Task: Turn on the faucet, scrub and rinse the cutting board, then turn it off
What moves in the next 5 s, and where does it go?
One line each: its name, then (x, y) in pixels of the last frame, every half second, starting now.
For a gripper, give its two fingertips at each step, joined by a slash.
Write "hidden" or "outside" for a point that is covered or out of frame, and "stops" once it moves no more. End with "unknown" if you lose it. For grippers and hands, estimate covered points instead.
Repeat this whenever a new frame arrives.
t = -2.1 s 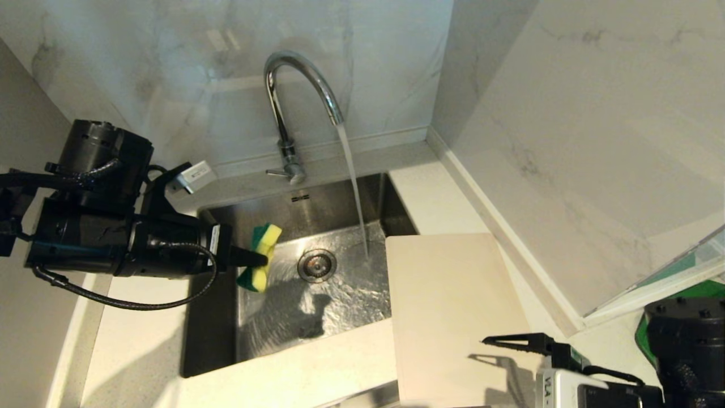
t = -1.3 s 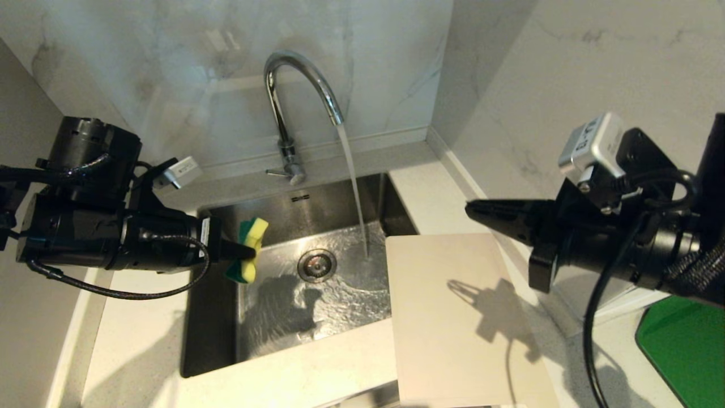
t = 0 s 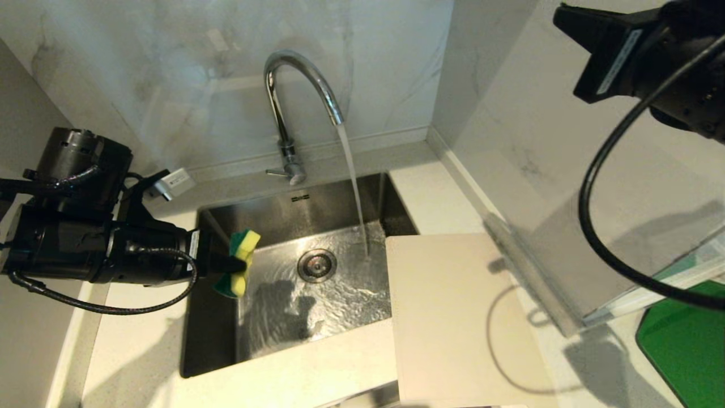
yellow and green sponge: (237, 264) (237, 267) (236, 270) (237, 276) (241, 280) (246, 283) (249, 285) (250, 286) (248, 281) (229, 279) (206, 285)
robot's left gripper: (237, 271)/(238, 271) (237, 274)/(238, 274) (237, 277)/(237, 276) (237, 282)/(238, 281) (238, 287)/(239, 287) (246, 288)/(247, 288) (249, 291)/(249, 291) (250, 294)/(251, 293) (248, 287)/(248, 287) (235, 278)/(236, 278) (195, 292)/(196, 292)
robot's right gripper: (556, 28)/(557, 28) (716, 98)/(718, 97) outside outside (715, 402)/(717, 402) outside outside outside outside outside outside

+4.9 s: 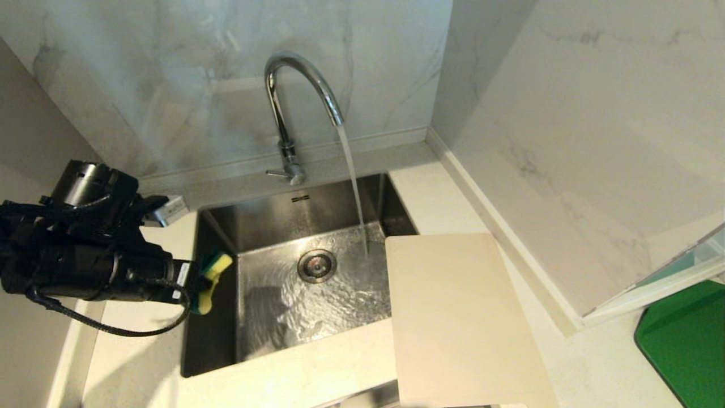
yellow and green sponge: (208, 283) (191, 298) (178, 306) (171, 302) (169, 296) (159, 293) (151, 298) stops
robot's left gripper: (204, 288)/(205, 288) (179, 313)/(180, 313) (176, 312)/(177, 312) (170, 308)/(171, 308) (174, 303)/(175, 303) (158, 298)/(159, 297) (148, 305)/(151, 304) (128, 307)/(164, 295) (125, 282)/(173, 265) (158, 266)/(204, 241) (213, 241)/(240, 221)

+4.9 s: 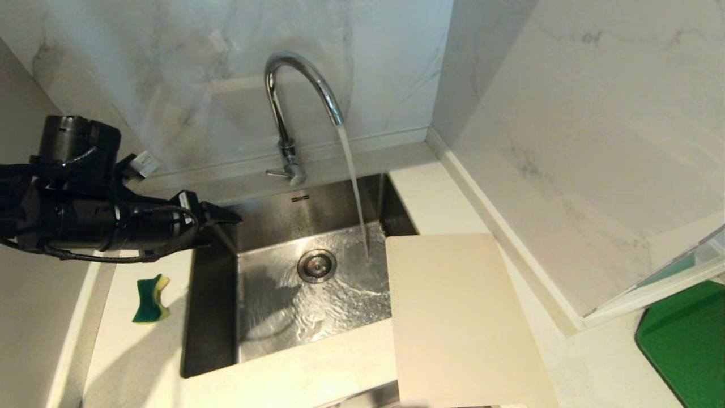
robot's left gripper: (204, 245)/(236, 223) (266, 189)/(267, 188) (290, 183)/(291, 183) (299, 178)/(300, 177) (298, 180)/(298, 180) (290, 173)/(290, 173) (282, 173)/(283, 172) (276, 173)/(276, 173) (270, 171)/(271, 171) (263, 169)/(263, 169) (263, 170)/(263, 170)

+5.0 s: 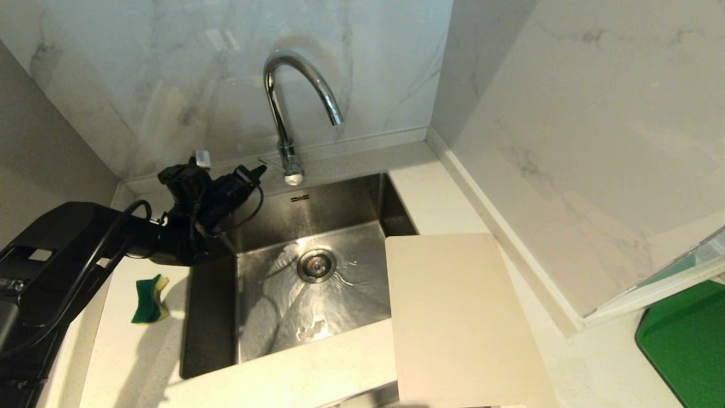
robot's left gripper: (263, 170)/(263, 170) (259, 163)/(260, 163) (228, 149)/(229, 149) (189, 131)/(189, 130) (97, 80)/(98, 80) outside outside outside outside outside outside

